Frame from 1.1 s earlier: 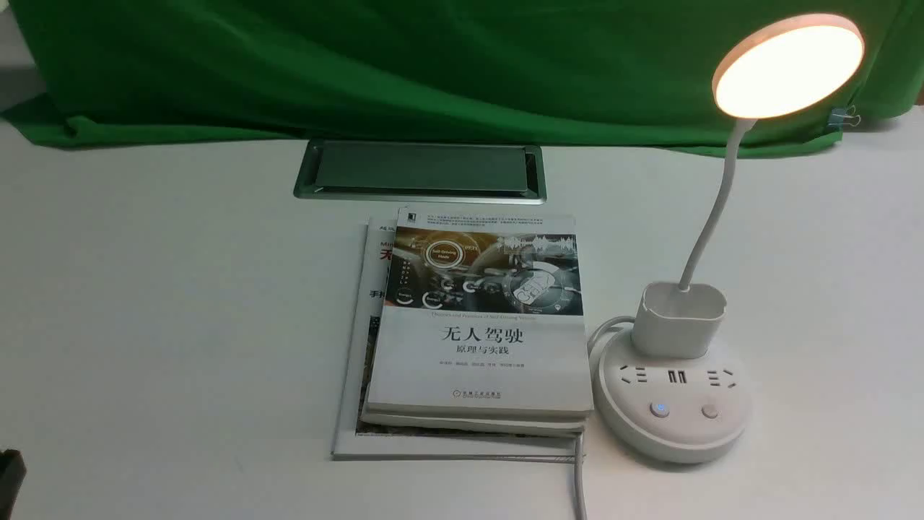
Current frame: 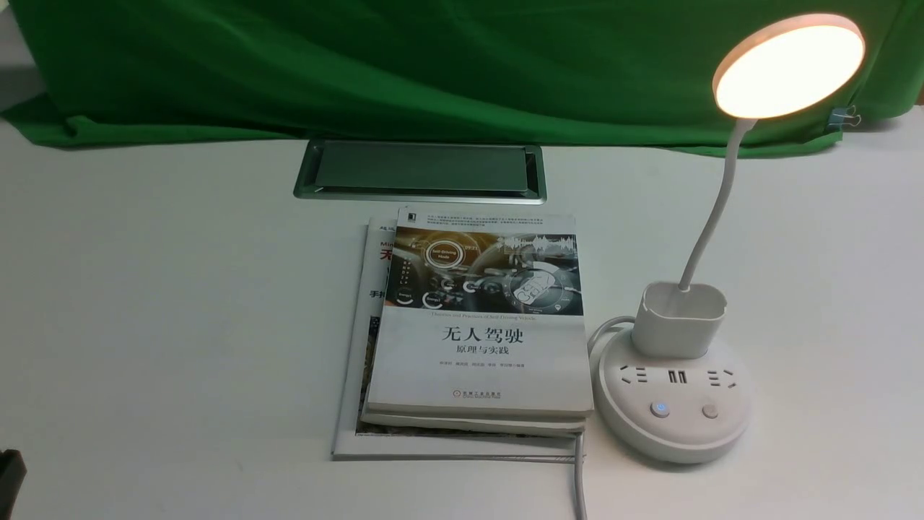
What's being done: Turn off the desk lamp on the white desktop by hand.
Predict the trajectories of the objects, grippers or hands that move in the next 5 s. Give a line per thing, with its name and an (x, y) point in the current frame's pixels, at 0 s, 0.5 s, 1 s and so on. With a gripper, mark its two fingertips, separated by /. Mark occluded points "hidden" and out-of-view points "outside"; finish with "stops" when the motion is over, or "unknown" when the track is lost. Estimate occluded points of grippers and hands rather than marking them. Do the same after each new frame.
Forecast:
robot's right gripper: outside outside (882, 411)/(890, 410) (722, 411)/(726, 410) (710, 392)/(714, 391) (710, 400)/(714, 400) (714, 381)/(717, 380) (710, 401)/(714, 400) (721, 379)/(725, 378) (714, 410)/(718, 409) (740, 382)/(744, 381)

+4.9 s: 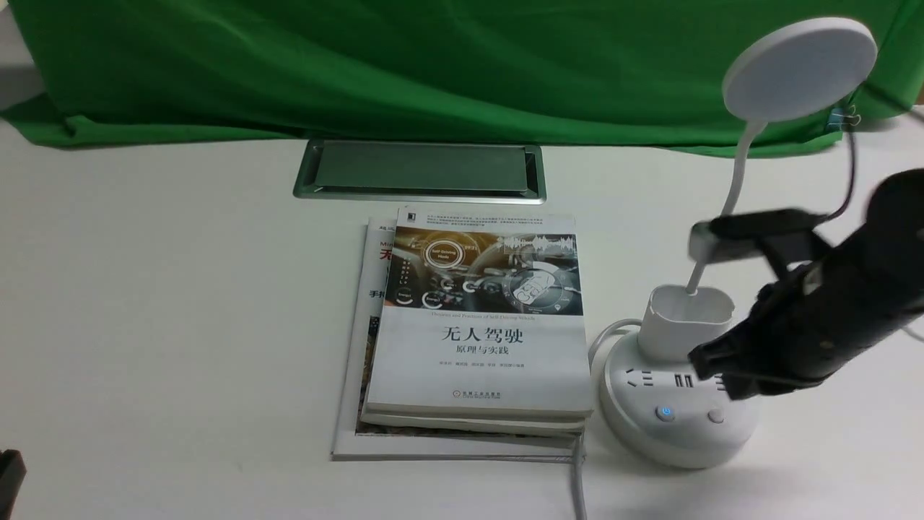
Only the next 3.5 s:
robot's right gripper: (731, 386)/(735, 386) (801, 437)/(806, 436) (855, 320)/(860, 318) outside outside stops

